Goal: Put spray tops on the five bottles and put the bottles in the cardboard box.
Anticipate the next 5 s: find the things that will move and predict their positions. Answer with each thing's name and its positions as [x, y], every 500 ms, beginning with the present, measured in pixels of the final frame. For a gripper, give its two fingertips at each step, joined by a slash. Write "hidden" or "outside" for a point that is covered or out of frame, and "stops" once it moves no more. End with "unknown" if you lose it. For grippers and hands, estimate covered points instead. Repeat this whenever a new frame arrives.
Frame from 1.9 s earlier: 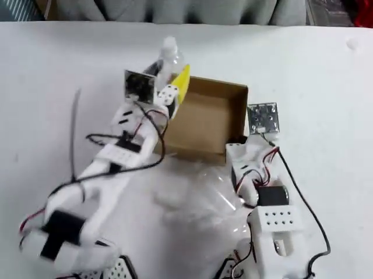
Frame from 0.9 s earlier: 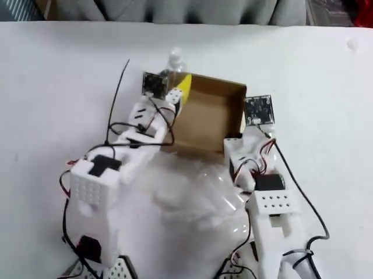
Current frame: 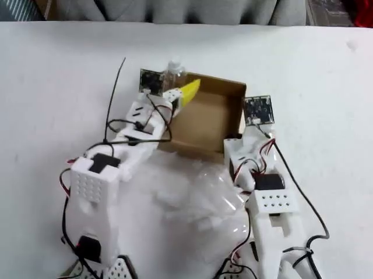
left gripper: [165, 72]/[200, 79] [163, 77]/[199, 85] [160, 81]/[199, 91] [156, 89]/[196, 101] [131, 105]/[176, 113] [109, 142]/[154, 144] [88, 160]/[132, 155] [86, 159]/[129, 153] [89, 163]/[125, 158] [90, 162]/[96, 162] [90, 162]/[96, 162]
right gripper: [245, 141]/[253, 141] [245, 141]/[253, 141] [245, 141]/[253, 141] [245, 141]/[253, 141] [245, 141]/[253, 141] [245, 141]/[253, 141] [251, 141]/[258, 141] [264, 141]/[272, 140] [266, 153]/[274, 152] [265, 160]/[273, 159] [263, 164]/[271, 163]

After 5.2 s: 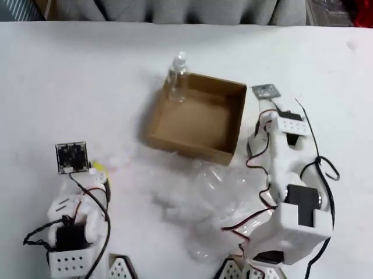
left gripper: [90, 162]/[96, 162] [72, 169]/[78, 168] [57, 175]/[64, 174] [57, 175]/[64, 174] [57, 175]/[64, 174] [57, 175]/[64, 174] [57, 176]/[64, 175] [57, 176]/[64, 175] [57, 176]/[64, 175] [62, 176]/[69, 175] [77, 176]/[84, 176]
right gripper: [262, 165]/[270, 164] [221, 143]/[228, 141] [182, 132]/[188, 128] [151, 163]/[155, 158] [132, 188]/[133, 180] [155, 184]/[157, 177] [178, 180]/[181, 173] [212, 179]/[216, 174] [252, 179]/[258, 178] [275, 181]/[283, 182] [274, 184]/[281, 184]

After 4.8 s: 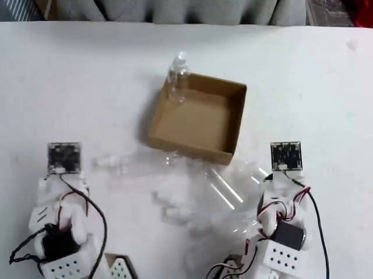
left gripper: [69, 176]/[76, 176] [92, 177]/[98, 179] [124, 182]/[126, 189] [140, 176]/[139, 193] [149, 160]/[151, 189] [152, 153]/[154, 181] [155, 151]/[158, 178] [156, 152]/[159, 181] [153, 151]/[158, 188] [152, 152]/[157, 187] [151, 153]/[157, 185]

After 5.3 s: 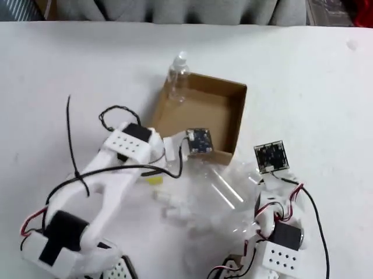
clear plastic bottle: [147, 165] [131, 164] [119, 163] [112, 167] [107, 174] [105, 176] [105, 177] [105, 176] [101, 174] [88, 170] [69, 160]
white spray top with tube: hidden [114, 180] [122, 183] stops
left gripper: [150, 153]/[156, 184] [132, 149]/[149, 171] [115, 148]/[140, 156] [105, 151]/[137, 154] [99, 157]/[136, 165] [98, 158]/[131, 171] [98, 158]/[128, 175] [97, 157]/[128, 173] [93, 156]/[120, 170] [77, 155]/[104, 160] [54, 152]/[81, 146]
right gripper: [270, 184]/[278, 183] [270, 184]/[278, 183] [270, 184]/[278, 183] [270, 184]/[278, 183] [270, 184]/[278, 183] [270, 184]/[278, 183] [270, 184]/[278, 183] [270, 184]/[278, 183] [270, 184]/[278, 183] [270, 184]/[278, 183] [251, 180]/[258, 177]

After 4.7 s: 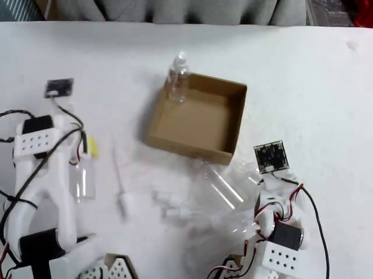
clear plastic bottle: [80, 167] [61, 156] [60, 157] [59, 158] stops
white spray top with tube: [122, 186] [122, 186] [122, 186] [122, 186] [122, 186] [122, 186] [123, 185] [150, 182] [211, 177] [258, 173] [285, 170]
left gripper: [68, 155]/[96, 154] [45, 150]/[72, 140] [44, 148]/[69, 138] [43, 147]/[67, 136] [41, 146]/[64, 135] [41, 145]/[62, 136] stops
right gripper: [270, 184]/[278, 183] [238, 178]/[245, 174] [194, 189]/[204, 180] [150, 200]/[162, 187] [121, 210]/[135, 193] [120, 214]/[131, 198] [125, 210]/[132, 200] [157, 204]/[163, 196] [224, 200]/[230, 192] [274, 195]/[280, 189] [299, 191]/[306, 185]

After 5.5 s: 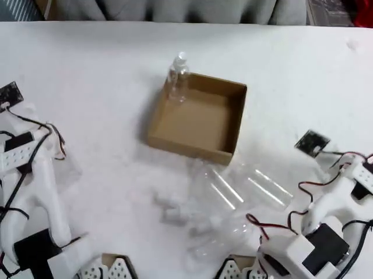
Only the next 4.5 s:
white spray top with tube: [312, 168] [319, 166] [322, 167] [321, 166] [321, 166] [321, 169] hidden hidden hidden hidden
right gripper: [324, 187]/[331, 181] [333, 183]/[340, 185] [337, 184]/[342, 189] [337, 181]/[341, 188] [335, 179]/[337, 187] [331, 174]/[335, 181] [336, 163]/[341, 170] [343, 154]/[348, 159] [338, 159]/[346, 161] [327, 174]/[335, 174]

